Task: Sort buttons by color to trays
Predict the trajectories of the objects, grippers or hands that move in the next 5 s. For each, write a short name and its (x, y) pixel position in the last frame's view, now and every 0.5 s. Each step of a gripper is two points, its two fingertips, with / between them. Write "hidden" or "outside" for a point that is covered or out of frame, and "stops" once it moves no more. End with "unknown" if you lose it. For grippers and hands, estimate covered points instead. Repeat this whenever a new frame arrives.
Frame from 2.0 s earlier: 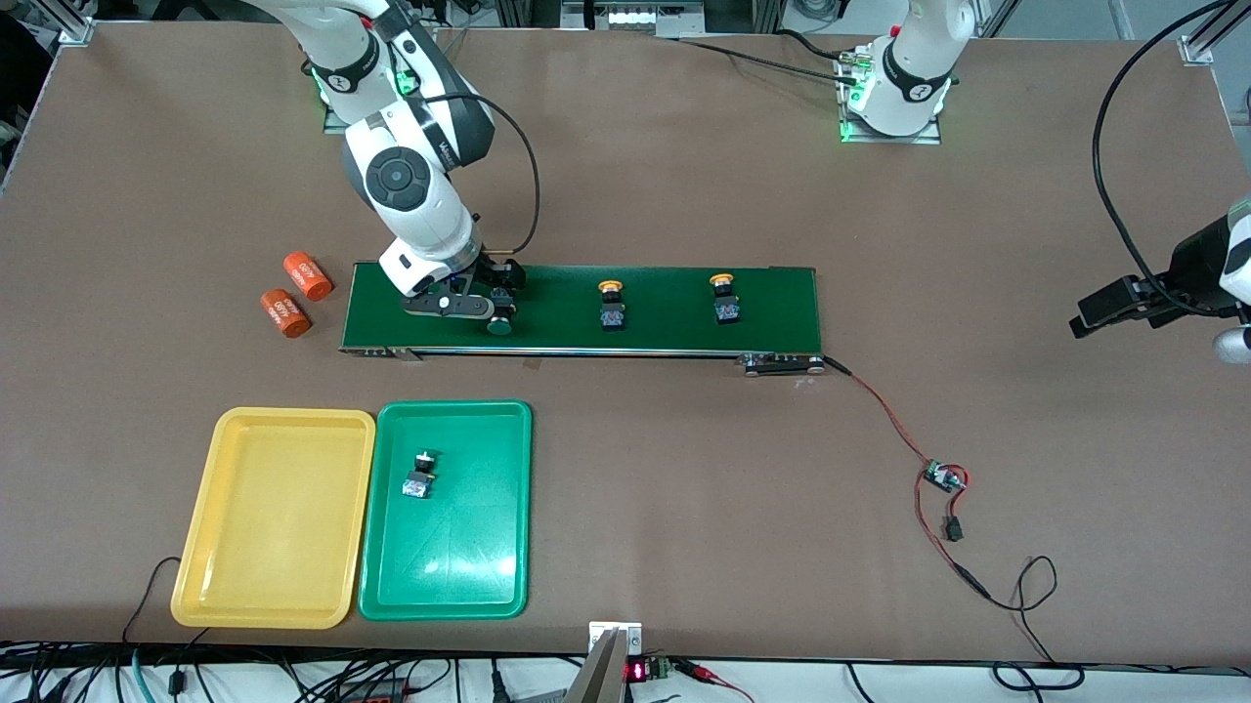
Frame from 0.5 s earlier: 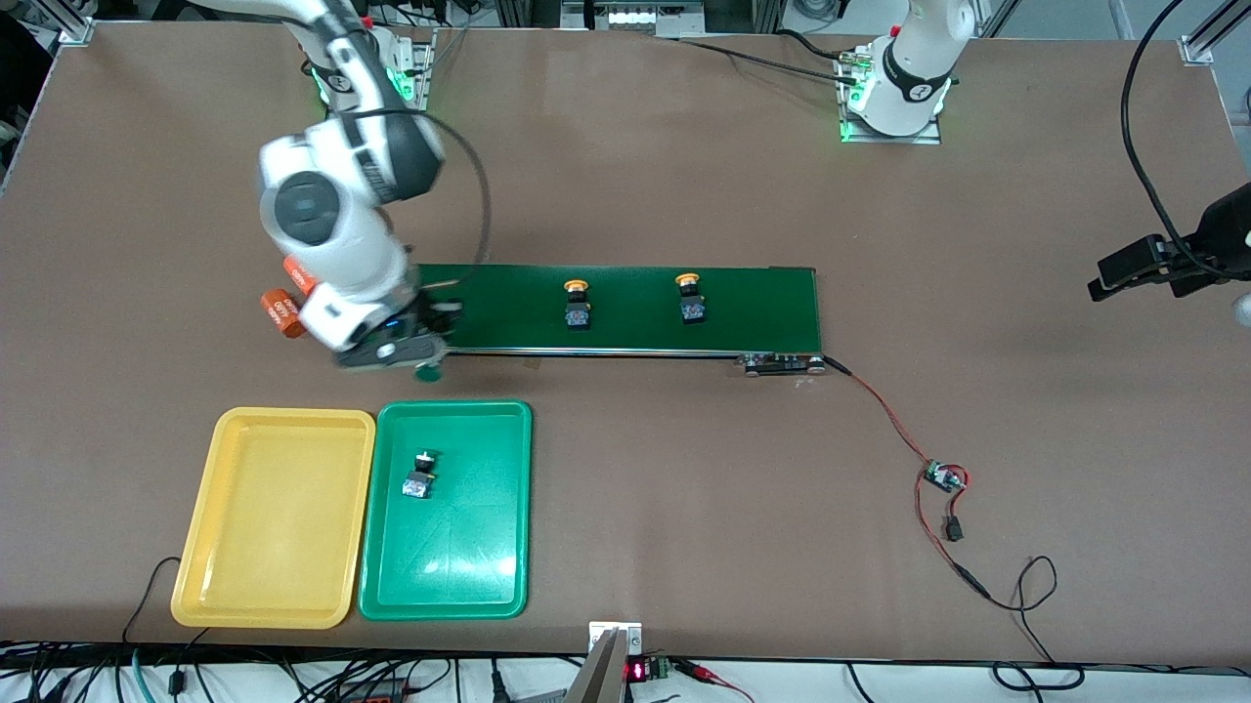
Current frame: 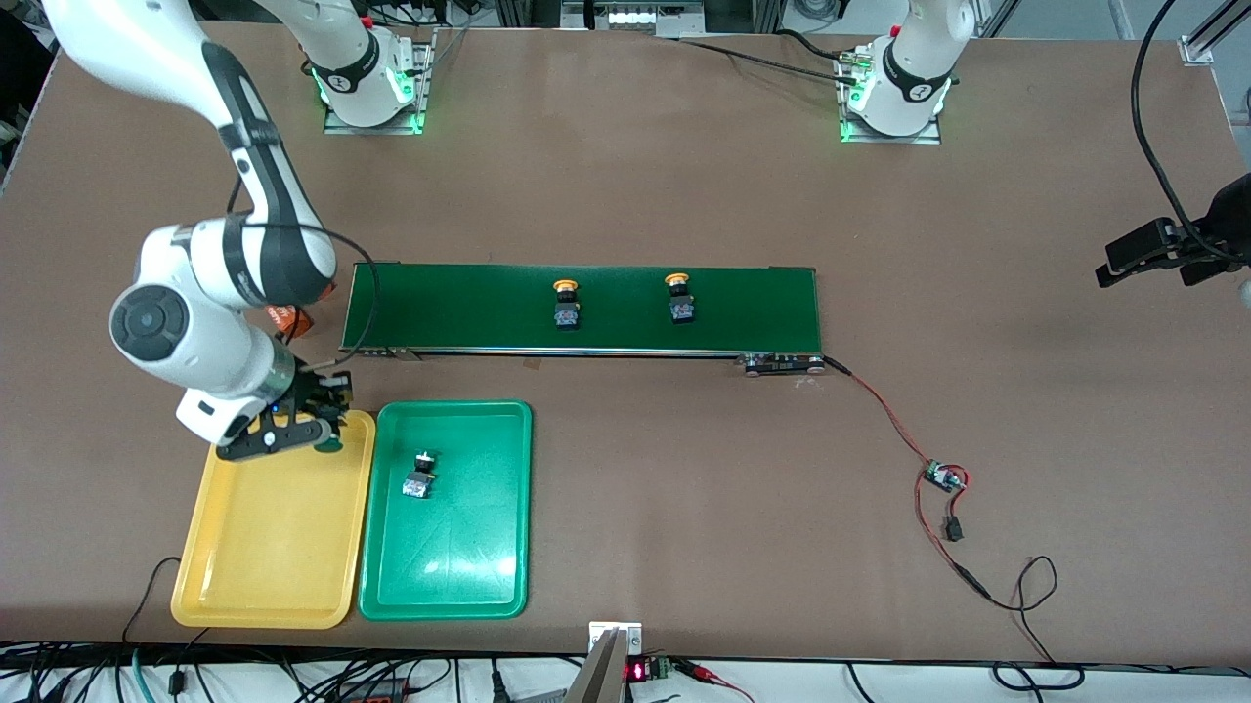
green push button: (328, 432) (346, 470) (434, 469) (451, 476) (491, 469) stops
yellow push button: (565, 303) (557, 303) (546, 303) (534, 303) (524, 303) (513, 303) (502, 303) (492, 303) (482, 303) (472, 303) (464, 303)
yellow push button: (680, 297) (671, 297) (659, 297) (647, 297) (637, 297) (627, 297) (617, 297) (606, 297) (596, 297) (585, 297) (575, 296)
robot's left gripper: (1102, 279)/(1180, 278) (1105, 274)/(1184, 272) (1102, 259)/(1180, 255) (1099, 259)/(1179, 257) (1099, 259)/(1179, 257) (1100, 259)/(1180, 257) (1100, 261)/(1181, 260) (1096, 245)/(1177, 244) (1092, 241)/(1172, 235) stops
robot's right gripper: (317, 410)/(342, 404) (336, 452)/(361, 446) (420, 458)/(444, 453) (415, 459)/(447, 453) (397, 451)/(453, 441) (369, 395)/(427, 385) (382, 336)/(438, 331) (418, 317)/(472, 315) (436, 298)/(489, 295) stops

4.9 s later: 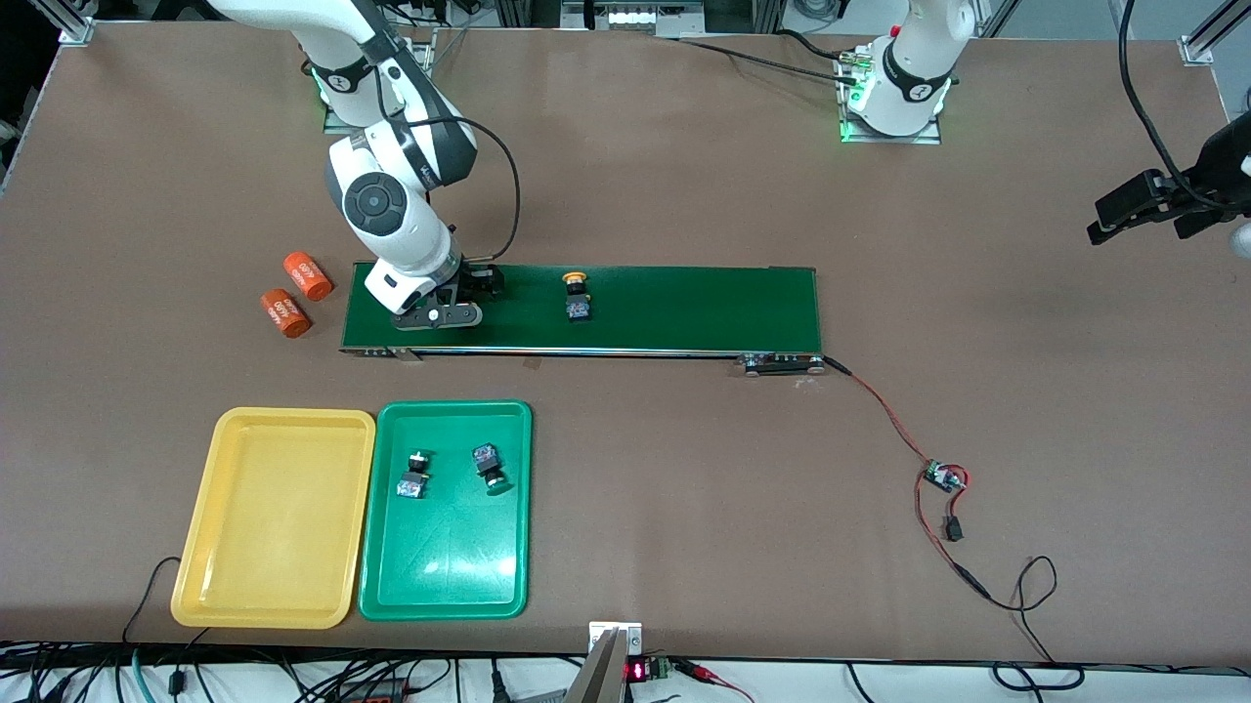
yellow push button: (465, 303) (456, 303) (423, 346) (364, 395) (312, 438) (289, 463) stops
yellow push button: (577, 297) (567, 295) (555, 295) (545, 295) (535, 295) (524, 295) (514, 295) (503, 295) (493, 295) (482, 295) (471, 295)
robot's right gripper: (443, 299)/(489, 296) (450, 306)/(468, 304) (420, 339)/(439, 336) (338, 396)/(358, 392) (303, 433)/(323, 428) (281, 458)/(301, 452) (271, 466)/(307, 455) (277, 448)/(333, 429) (327, 360)/(384, 353) (381, 311)/(437, 307) (410, 294)/(464, 290)

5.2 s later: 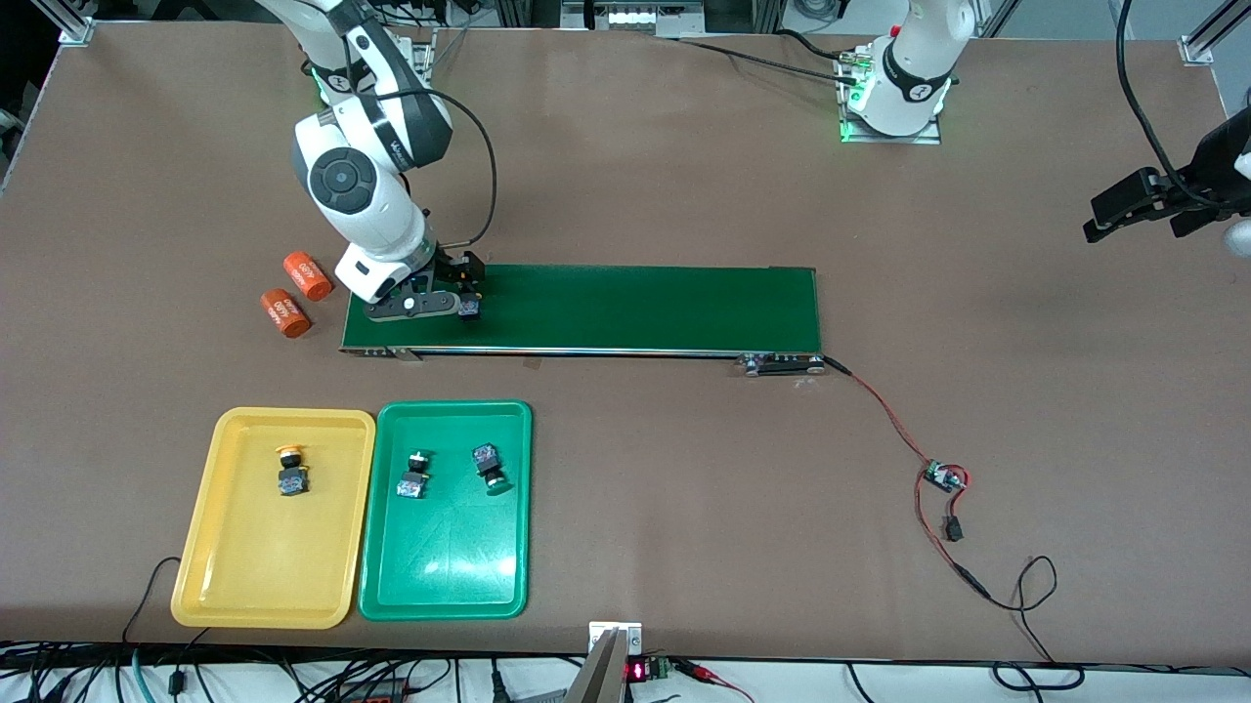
yellow push button: (467, 295) (459, 295) (451, 295) (443, 298) (379, 351) (342, 397) (315, 440) (309, 457) stops
robot's right gripper: (417, 292)/(470, 287) (427, 293)/(478, 287) (442, 299)/(475, 293) (444, 301)/(465, 298) (380, 347)/(405, 342) (287, 419)/(312, 412) (296, 448)/(320, 441) (293, 460)/(324, 451) (277, 466)/(331, 450) (218, 400)/(281, 388) (173, 289)/(249, 286)

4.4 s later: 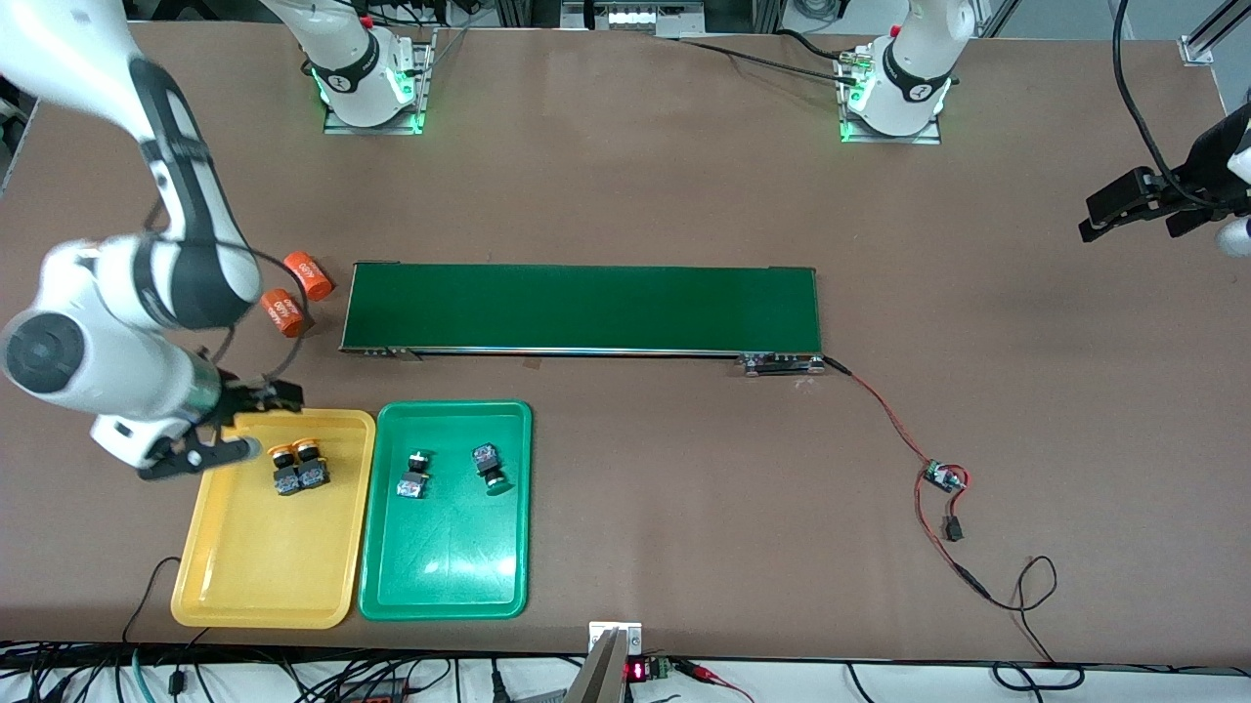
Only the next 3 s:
robot's right gripper: (232, 419)/(294, 406) (181, 307)/(255, 303) (146, 227)/(226, 226) (153, 227)/(228, 228) (157, 231)/(231, 232) (128, 229)/(201, 235) (129, 229)/(202, 235)

